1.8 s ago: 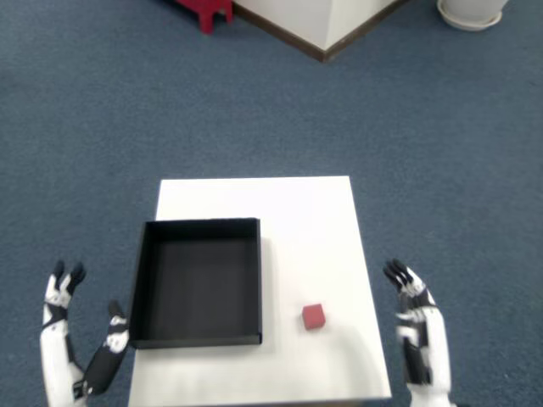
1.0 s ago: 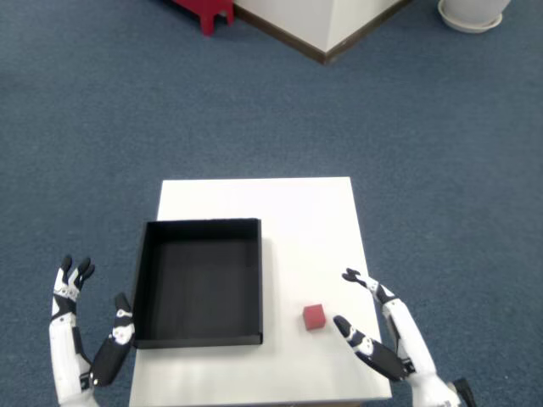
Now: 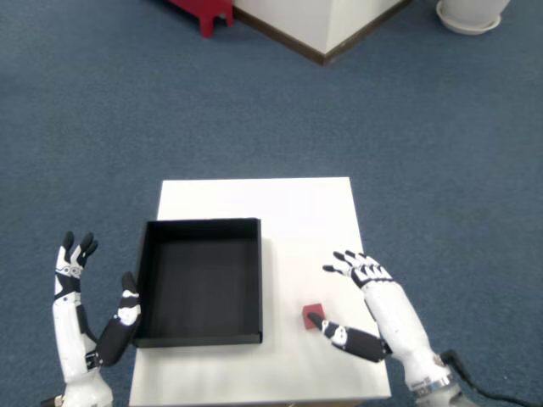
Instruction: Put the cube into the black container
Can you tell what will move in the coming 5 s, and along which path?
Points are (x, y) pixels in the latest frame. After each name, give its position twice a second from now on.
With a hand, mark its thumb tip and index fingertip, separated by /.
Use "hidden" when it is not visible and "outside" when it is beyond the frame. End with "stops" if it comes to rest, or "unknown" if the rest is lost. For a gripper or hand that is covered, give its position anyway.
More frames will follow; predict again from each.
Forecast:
left robot hand: (127, 274)/(91, 235) (125, 276)/(86, 232) (119, 278)/(75, 232) (119, 281)/(73, 234) (125, 284)/(80, 236) (132, 282)/(85, 232) (127, 274)/(80, 223) (119, 270)/(71, 217) (116, 268)/(69, 216) (127, 273)/(81, 220) (133, 284)/(89, 232)
right robot hand: (309, 315)/(323, 268) (304, 325)/(323, 275) (301, 327)/(322, 278) (301, 333)/(323, 290) (304, 337)/(327, 300) (308, 330)/(333, 298) (298, 319)/(323, 284) (292, 313)/(317, 275) (297, 314)/(321, 277) (307, 327)/(329, 292) (310, 341)/(333, 308)

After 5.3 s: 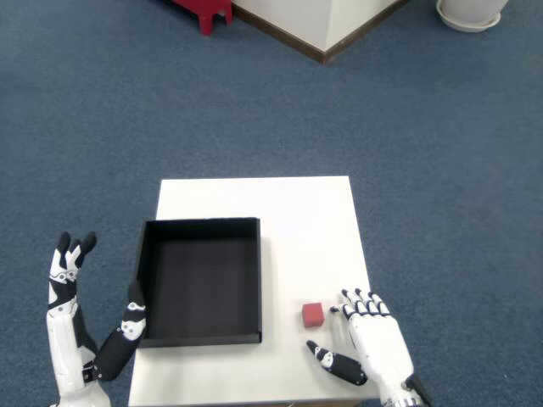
red cube: (313, 315) (313, 315) (313, 315) (313, 316) (316, 320) (320, 324) (321, 325) (305, 310) (285, 290) (265, 270) (244, 265)
left robot hand: (135, 282)/(92, 234) (136, 278)/(95, 231) (134, 274)/(94, 225) (133, 273)/(93, 222) (135, 273)/(94, 222) (138, 273)/(96, 222) (138, 274)/(97, 223) (128, 274)/(84, 222) (115, 274)/(69, 221) (102, 275)/(53, 220) (102, 291)/(56, 234)
right robot hand: (307, 342)/(330, 309) (300, 336)/(323, 302) (296, 335)/(319, 299) (295, 335)/(318, 301) (301, 334)/(322, 307) (310, 333)/(329, 315) (311, 333)/(332, 318) (296, 319)/(316, 301) (276, 302)/(296, 279) (257, 284)/(277, 258) (236, 279)/(255, 252)

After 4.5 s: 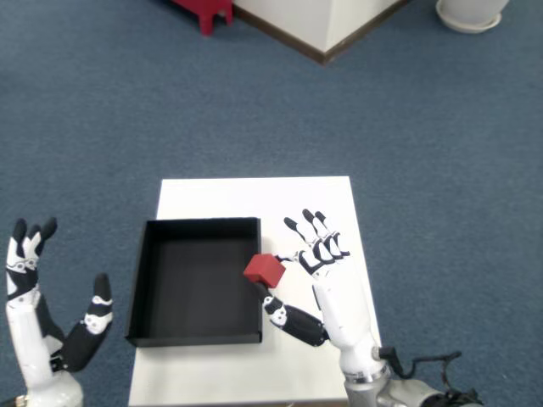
red cube: (265, 270) (244, 265) (223, 260) (206, 254) (208, 247) (224, 243) (238, 248) (243, 251) stops
left robot hand: (102, 275)/(53, 220) (102, 291)/(56, 234) (102, 307)/(58, 249) (104, 321)/(61, 262) (111, 324)/(70, 265) (115, 319)/(73, 259) (114, 312)/(73, 250) (103, 309)/(62, 247) (88, 309)/(46, 248) (77, 311)/(36, 249) (76, 315)/(36, 251)
right robot hand: (257, 284)/(277, 258) (236, 279)/(255, 252) (214, 273)/(234, 247) (197, 267)/(217, 241) (199, 260)/(217, 234) (206, 258)/(220, 225) (206, 248)/(216, 216) (258, 245)/(263, 215) (348, 249)/(345, 219) (401, 261)/(394, 232) (400, 280)/(392, 252)

